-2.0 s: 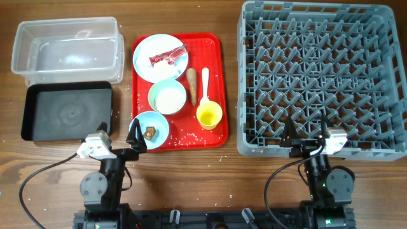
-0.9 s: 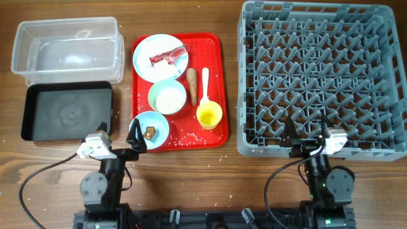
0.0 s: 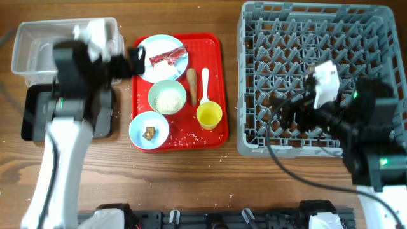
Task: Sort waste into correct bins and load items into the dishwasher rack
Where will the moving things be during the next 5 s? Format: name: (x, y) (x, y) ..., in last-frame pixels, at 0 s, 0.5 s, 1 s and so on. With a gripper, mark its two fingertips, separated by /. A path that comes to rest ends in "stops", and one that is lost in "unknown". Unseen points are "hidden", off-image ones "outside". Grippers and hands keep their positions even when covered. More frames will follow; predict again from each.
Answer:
red candy wrapper: (169, 55) (169, 55) (165, 47) (128, 13) (73, 18) (73, 33) (77, 42) (83, 47) stops
white napkin: (159, 62) (159, 62) (160, 61) (139, 27) (89, 32) (86, 48) (85, 57) (83, 61) stops
green bowl: (167, 97) (167, 97) (167, 97) (167, 97) (167, 97) (167, 97) (167, 97) (167, 97) (167, 97) (171, 93) (84, 99)
white rice: (169, 101) (169, 101) (169, 101) (169, 101) (169, 101) (169, 101) (169, 101) (169, 101) (169, 101) (171, 97) (81, 102)
robot's left gripper: (110, 53)/(143, 51) (151, 43)/(175, 54) (163, 60)/(163, 60) (136, 12)/(136, 12) (83, 24)/(83, 24) (78, 30)/(78, 30) (76, 43)/(99, 24) (168, 78)/(190, 81) (179, 105)/(188, 105) (188, 91)/(188, 91) (100, 84)/(100, 84)
robot's right gripper: (271, 98)/(303, 83) (263, 96)/(290, 90) (263, 97)/(290, 91) (263, 97)/(290, 91) (263, 94)/(290, 87) (262, 92)/(290, 88) (262, 93)/(290, 89) (263, 85)/(290, 83) (263, 88)/(290, 86) stops

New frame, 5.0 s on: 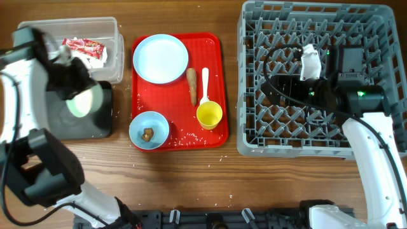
green bowl: (84, 99) (72, 87) (68, 82) (140, 91) (159, 94) (162, 97) (164, 98) stops
white rice: (81, 102) (78, 111) (77, 114) stops
light blue bowl: (149, 130) (149, 130) (149, 130) (149, 130) (149, 130) (149, 130) (150, 123) (142, 108) (88, 80) (79, 71) (113, 89)
brown food scrap: (148, 134) (148, 134) (148, 134) (148, 134) (148, 134) (148, 134) (147, 128) (146, 119) hidden (78, 113) (78, 113)
robot's left gripper: (100, 84)/(100, 84) (68, 80)/(68, 80) (55, 72)/(55, 72) (159, 81)/(160, 81) (174, 92)/(174, 92) (157, 103)/(175, 104) (168, 132)/(173, 132) (166, 96)/(166, 96) (78, 68)/(78, 68) (62, 61)/(62, 61) (139, 93)/(139, 93)

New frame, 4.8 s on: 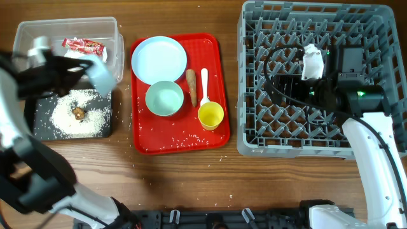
light blue bowl: (99, 74) (134, 111) (156, 133) (156, 132) (156, 132) (156, 132) (155, 132) (152, 130) stops
yellow cup: (211, 116) (211, 116) (211, 116) (209, 101) (208, 76) (202, 91) (187, 133) (185, 134) (185, 130) (188, 125) (190, 121)
robot's left gripper: (91, 64)/(91, 64) (170, 128)/(170, 128) (177, 107)/(194, 106) (202, 112)/(202, 112) (203, 81)/(203, 81) (204, 80)/(204, 80) (204, 82)/(204, 77) (192, 106)/(195, 103) (167, 144)/(174, 138) (175, 141)/(183, 137) (180, 135)/(190, 132)
robot's right gripper: (266, 86)/(295, 86) (266, 86)/(295, 85) (266, 85)/(295, 84) (266, 84)/(295, 85) (236, 92)/(248, 76) (212, 84)/(213, 63) (218, 80)/(217, 69) (228, 78)/(235, 68) (232, 81)/(250, 76) (233, 90)/(251, 84) (233, 90)/(251, 84)

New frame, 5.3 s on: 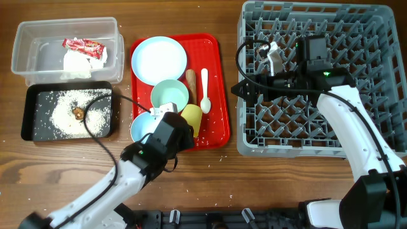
green bowl: (170, 97) (164, 97) (155, 98) stops
yellow cup: (191, 120) (189, 114) (181, 112) (198, 115) (201, 119) (203, 118) (203, 118) stops
robot's left gripper: (181, 132)/(191, 129) (185, 123)/(192, 121) (189, 120)/(189, 120) (202, 121)/(202, 121) (190, 127)/(190, 127) (191, 122)/(191, 122) (193, 124)/(193, 124) (193, 124)/(193, 124) (192, 123)/(192, 123) (192, 123)/(192, 123) (192, 110)/(192, 110)
robot's right gripper: (233, 90)/(251, 84) (233, 90)/(252, 84) (234, 89)/(253, 84) (234, 89)/(252, 83) (229, 93)/(237, 80) (215, 103)/(217, 86) (213, 112)/(210, 99) (206, 119)/(205, 108) (210, 114)/(209, 106) (227, 104)/(227, 93) (223, 113)/(219, 104)

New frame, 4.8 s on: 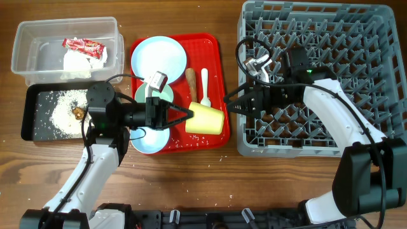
yellow cup: (205, 118) (205, 109) (200, 106) (201, 104) (216, 94) (260, 83) (284, 118) (280, 129) (276, 131) stops
robot's left gripper: (192, 115)/(192, 115) (192, 106)/(192, 106) (189, 102)/(189, 102) (190, 101)/(189, 101) (189, 101)/(188, 99) (184, 100)/(187, 99) (153, 105)/(160, 103) (155, 90)/(164, 90) (151, 90)/(163, 91) (148, 80)/(160, 79) (185, 75)/(200, 74)
robot's right gripper: (228, 108)/(224, 100) (216, 117)/(211, 108) (205, 113)/(202, 104) (207, 109)/(205, 101) (220, 92)/(222, 88) (265, 89)/(284, 92) (285, 117)/(307, 121) (272, 123)/(293, 128) (262, 87)/(284, 91) (231, 79)/(256, 81) (263, 79)/(296, 86)

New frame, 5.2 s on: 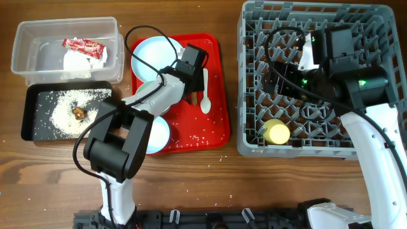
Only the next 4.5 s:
green bowl: (154, 98) (154, 98) (154, 98) (154, 98) (154, 98) (162, 92) (171, 87) (203, 66) (269, 24) (267, 37)
brown food scrap: (78, 113) (78, 113) hidden (88, 108) stops
brown carrot: (191, 86) (189, 86) (114, 86) (76, 101) (85, 96) hidden hidden hidden hidden hidden
robot's left gripper: (183, 80)/(198, 79) (191, 80)/(193, 80) (121, 66)/(123, 65) (74, 111)/(75, 106) (64, 108)/(71, 89) (78, 89)/(107, 75) (70, 88)/(105, 71) stops
robot's right gripper: (263, 79)/(296, 87) (263, 81)/(297, 88) (263, 80)/(296, 88) (263, 80)/(296, 88) (263, 78)/(296, 85) (191, 81)/(218, 80) (172, 97)/(175, 97) (260, 44)/(261, 44) (294, 11)/(295, 11) (260, 26)/(277, 14)

